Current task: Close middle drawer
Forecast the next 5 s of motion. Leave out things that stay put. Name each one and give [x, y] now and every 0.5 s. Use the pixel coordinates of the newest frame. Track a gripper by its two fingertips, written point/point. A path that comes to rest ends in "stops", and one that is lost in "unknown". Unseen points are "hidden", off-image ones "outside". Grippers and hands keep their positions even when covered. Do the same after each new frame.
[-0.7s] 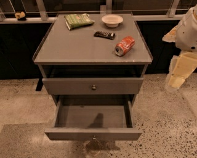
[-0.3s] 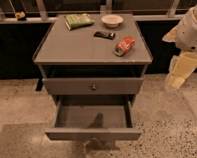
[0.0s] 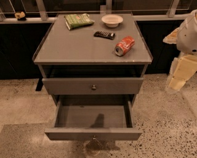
robot gripper: [163, 41]/[171, 92] [163, 55]/[170, 105] [157, 72]/[163, 120] [148, 89]/[150, 135] [142, 107]/[141, 152] [143, 109]/[143, 154] [146, 112]/[146, 154] [151, 116]/[151, 154] [155, 119]/[156, 155] [144, 125]/[148, 156] [140, 129]/[144, 157]

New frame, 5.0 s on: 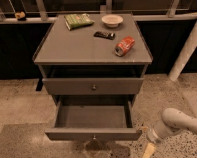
grey drawer with metal knob: [94, 118] [94, 118] [94, 118] [94, 118] [94, 117] [94, 117] [94, 113] [94, 109] [95, 106] stops
robot gripper: [140, 129]/[144, 157] [143, 133]/[146, 157] [147, 137]/[149, 157] [143, 138]/[146, 157] [139, 138]/[143, 157] [134, 136]/[138, 157] [133, 128]/[135, 153] [132, 117]/[132, 143] [130, 107]/[130, 132] [132, 112]/[131, 138] [130, 116]/[129, 141]

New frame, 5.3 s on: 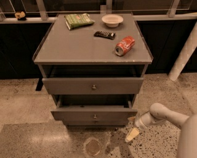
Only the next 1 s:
grey drawer with metal knob: [95, 106] [95, 103] [95, 101]
robot gripper: [128, 119]/[126, 141] [127, 115]/[125, 134] [127, 111]/[123, 127]

